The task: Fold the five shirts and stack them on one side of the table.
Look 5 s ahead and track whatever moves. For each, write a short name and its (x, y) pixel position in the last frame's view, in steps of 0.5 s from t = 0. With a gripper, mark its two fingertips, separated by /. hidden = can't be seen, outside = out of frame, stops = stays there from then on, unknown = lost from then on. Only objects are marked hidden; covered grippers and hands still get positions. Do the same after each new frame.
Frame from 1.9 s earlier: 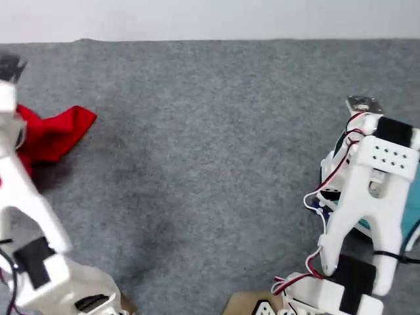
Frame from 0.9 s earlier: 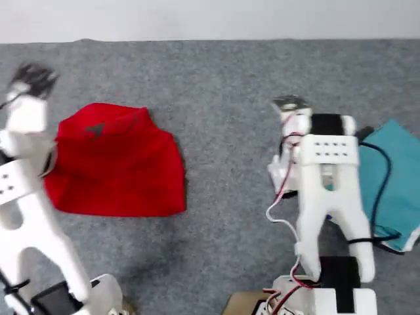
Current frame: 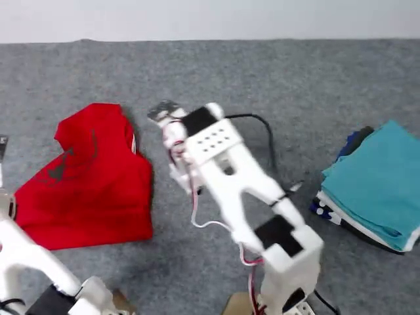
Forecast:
red T-shirt: (93, 185) (88, 188) (87, 189) (87, 189) (89, 187) (101, 179) (111, 173) (113, 168) (118, 157) (122, 146) (136, 147)
left gripper: (14, 213)/(18, 215) (5, 229)/(9, 231) (2, 235)/(5, 237) (1, 236)/(5, 238) (2, 234)/(7, 237) (36, 218)/(44, 226) (64, 217)/(74, 228) (62, 219)/(71, 227) (45, 187)/(53, 192) (28, 155)/(35, 157) (16, 144)/(21, 145)
right gripper: (194, 191)/(205, 184) (142, 217)/(155, 208) (119, 229)/(132, 219) (112, 226)/(118, 220) (136, 178)/(140, 175) (172, 146)/(177, 144) (197, 132)/(201, 130) (202, 123)/(208, 120) (213, 96)/(220, 94) (224, 70)/(232, 67) (252, 68)/(261, 64)

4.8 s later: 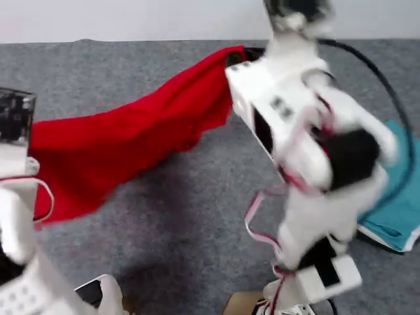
red T-shirt: (125, 139) (153, 159) (182, 179) (210, 199) (177, 179) (171, 165) (168, 160) (165, 154) (161, 154) (161, 166) (163, 181)
left gripper: (18, 135)/(24, 136) (12, 156)/(17, 157) (6, 177)/(11, 177) (0, 198)/(5, 198) (10, 167)/(16, 169) (54, 150)/(59, 154) (71, 126)/(76, 129) (81, 106)/(86, 108) (77, 106)/(81, 108) (72, 130)/(76, 133) (64, 155)/(68, 157)
right gripper: (230, 54)/(240, 51) (283, 88)/(292, 85) (337, 121)/(345, 120) (390, 154)/(398, 155) (294, 67)/(300, 64) (251, 55)/(257, 53) (246, 51)/(251, 49) (241, 49)/(247, 47) (240, 61)/(245, 58) (235, 98)/(240, 96) (230, 138)/(235, 135)

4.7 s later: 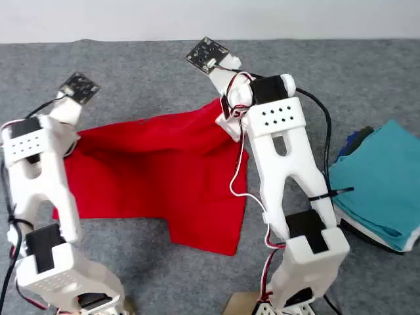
red T-shirt: (162, 173) (163, 185) (163, 188) (164, 189) (164, 189) (167, 188) (171, 185) (175, 182) stops
left gripper: (71, 144)/(75, 147) (61, 161)/(65, 163) (59, 170)/(64, 175) (58, 169)/(64, 182) (53, 151)/(64, 164) (65, 149)/(76, 158) (74, 156)/(83, 163) (71, 156)/(79, 162) (62, 143)/(73, 149) (70, 163)/(81, 175) (79, 164)/(89, 175)
right gripper: (231, 118)/(236, 116) (229, 155)/(233, 152) (222, 196)/(227, 193) (221, 194)/(232, 187) (220, 168)/(233, 161) (227, 147)/(239, 142) (239, 141)/(248, 138) (249, 137)/(256, 134) (250, 133)/(261, 130) (263, 129)/(276, 126) (281, 125)/(294, 123)

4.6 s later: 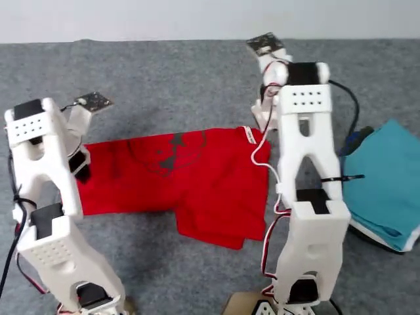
left gripper: (72, 169)/(83, 182) (80, 162)/(90, 173) (88, 156)/(96, 163) (105, 148)/(110, 152) (105, 139)/(116, 146) (106, 144)/(119, 156) (107, 149)/(114, 156) (101, 147)/(107, 155) (101, 146)/(105, 153) (104, 145)/(108, 151) (107, 144)/(110, 150)
right gripper: (266, 128)/(279, 125) (285, 124)/(298, 123) (304, 120)/(316, 120) (315, 118)/(327, 119) (312, 129)/(325, 130) (312, 129)/(325, 130) (312, 129)/(325, 130) (313, 127)/(326, 128) (312, 126)/(324, 126) (309, 126)/(321, 126) (306, 125)/(319, 126)

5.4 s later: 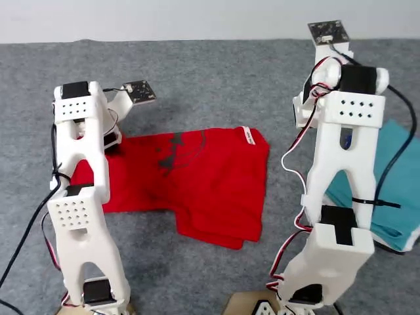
left gripper: (105, 142)/(111, 154) (114, 144)/(117, 148) (120, 140)/(123, 144) (125, 136)/(129, 139) (126, 140)/(130, 144) (125, 142)/(129, 146) (117, 135)/(121, 138) (100, 150)/(104, 153) (73, 187)/(76, 191) (63, 208)/(66, 211) (57, 195)/(64, 202)

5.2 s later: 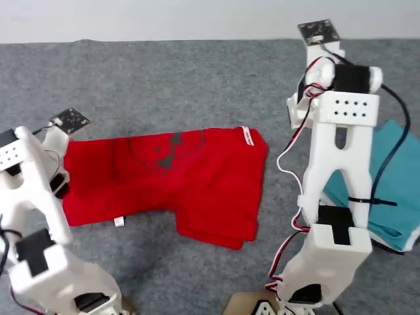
left gripper: (54, 190)/(63, 199) (60, 186)/(65, 192) (52, 176)/(60, 186) (57, 193)/(63, 202) (57, 203)/(63, 212) (59, 184)/(67, 194) (138, 177)/(143, 191) (220, 214)/(219, 230) (227, 228)/(226, 240) (225, 225)/(225, 232) (223, 217)/(223, 228)
right gripper: (301, 126)/(313, 126) (290, 139)/(303, 138) (290, 139)/(303, 138) (280, 160)/(293, 159) (279, 176)/(291, 175) (311, 173)/(324, 174) (351, 180)/(363, 183) (380, 191)/(391, 197) stops

